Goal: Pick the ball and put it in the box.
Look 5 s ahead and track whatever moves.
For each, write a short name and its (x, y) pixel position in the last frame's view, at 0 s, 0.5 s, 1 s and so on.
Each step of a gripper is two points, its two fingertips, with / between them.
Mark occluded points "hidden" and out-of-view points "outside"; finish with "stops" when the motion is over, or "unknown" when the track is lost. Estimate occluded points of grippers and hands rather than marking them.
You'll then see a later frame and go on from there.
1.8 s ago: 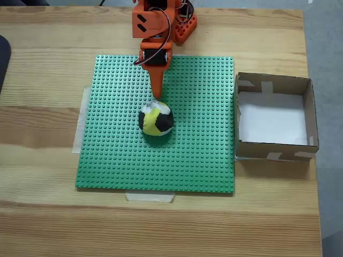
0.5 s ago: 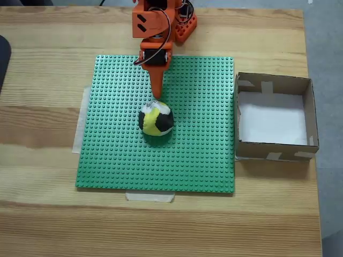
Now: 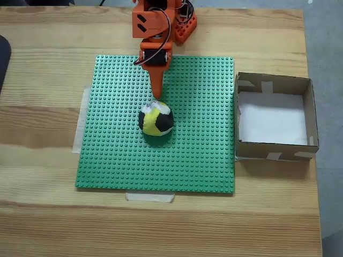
orange robot gripper: (157, 97)/(158, 97) (157, 97)/(158, 97) (157, 97)/(158, 97) (157, 97)/(158, 97) (157, 97)/(158, 97) (157, 98)/(158, 97) (157, 98)/(157, 97) (155, 92)/(156, 91) (153, 96)/(154, 92) (152, 107)/(153, 95) (151, 124)/(153, 101)

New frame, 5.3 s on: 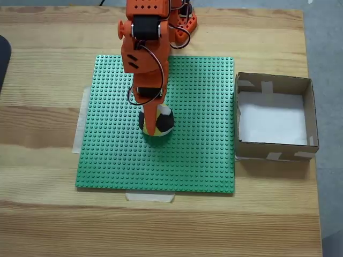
yellow, black and white ball: (156, 119) (158, 120) (158, 118) (158, 114) (164, 113) (191, 107) (227, 97) (244, 95) (261, 94) (272, 96) (275, 103)
orange robot gripper: (151, 135)/(153, 104) (156, 130)/(156, 107) (156, 123)/(156, 108) (156, 116)/(156, 107) (163, 114)/(163, 106) (190, 107)/(188, 100) (228, 97)/(223, 92) (245, 95)/(240, 90) (263, 94)/(257, 89) (274, 95)/(268, 90) (277, 101)/(270, 95)

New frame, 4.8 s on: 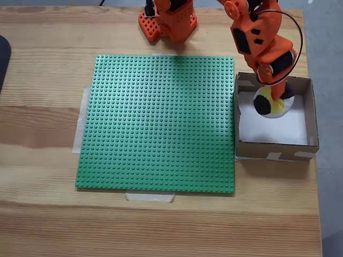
yellow, black and white ball: (274, 100) (276, 108) (277, 116) stops
orange robot gripper: (275, 100)/(270, 94) (280, 103)/(272, 97) (285, 107)/(273, 100) (284, 103)/(272, 98) (242, 95)/(239, 93) (195, 93)/(194, 92) (156, 93)/(157, 92) (154, 93)/(154, 92) (155, 93)/(155, 93) (158, 94)/(158, 93) (157, 96)/(158, 95)

